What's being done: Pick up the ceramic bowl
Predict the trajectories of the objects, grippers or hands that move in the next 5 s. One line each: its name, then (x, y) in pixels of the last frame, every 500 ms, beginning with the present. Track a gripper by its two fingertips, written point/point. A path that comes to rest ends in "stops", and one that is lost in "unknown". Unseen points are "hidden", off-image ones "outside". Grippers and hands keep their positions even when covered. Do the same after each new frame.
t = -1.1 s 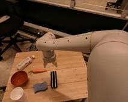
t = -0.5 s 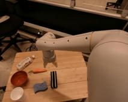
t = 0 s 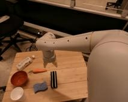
robot's right gripper: (44, 66)/(57, 65) (44, 66)/(57, 65) (44, 66)/(57, 65) (44, 66)/(57, 65) (36, 66)/(50, 64) (21, 70)/(36, 66) (11, 77)/(26, 71) (15, 74)/(28, 69) (17, 74)/(29, 69) (18, 78)/(30, 72) (22, 79)/(27, 76)

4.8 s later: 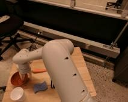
red ceramic bowl: (19, 79) (17, 81) (16, 81) stops
robot's right gripper: (21, 79)/(30, 74) (22, 78)/(26, 76) stops

